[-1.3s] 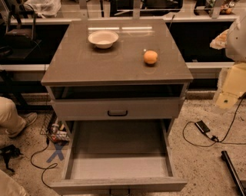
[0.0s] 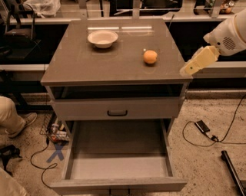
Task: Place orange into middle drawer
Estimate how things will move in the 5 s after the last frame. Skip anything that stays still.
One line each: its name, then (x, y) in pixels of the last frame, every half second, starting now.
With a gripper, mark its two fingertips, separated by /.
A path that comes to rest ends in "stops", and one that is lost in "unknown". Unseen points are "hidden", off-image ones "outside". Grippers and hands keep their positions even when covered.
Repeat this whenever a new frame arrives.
orange: (151, 57) (151, 57) (151, 57) (151, 57) (151, 57) (156, 58) (161, 58) (167, 63) (168, 71) (163, 80) (150, 107)
robot gripper with yellow fingers: (182, 74)/(186, 65) (164, 69)/(168, 61) (146, 65)/(150, 57) (137, 63)/(142, 55) (136, 63)/(142, 56) (144, 64)/(150, 55) (152, 64)/(158, 55) (160, 69)/(166, 59) (160, 77)/(167, 66) (155, 86)/(161, 75) (143, 113)/(150, 102)

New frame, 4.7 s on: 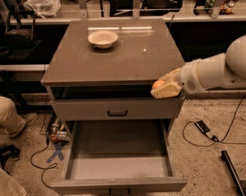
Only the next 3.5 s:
orange: (160, 87) (144, 116) (125, 143) (124, 147) (124, 152) (123, 154) (121, 153) (119, 153)
robot gripper with yellow fingers: (152, 93)/(158, 82) (137, 122)/(143, 111) (118, 149)/(125, 138) (118, 152)/(124, 143) (118, 156)/(124, 148) (117, 158)/(123, 151) (115, 156)/(121, 150) (114, 155)/(120, 150)

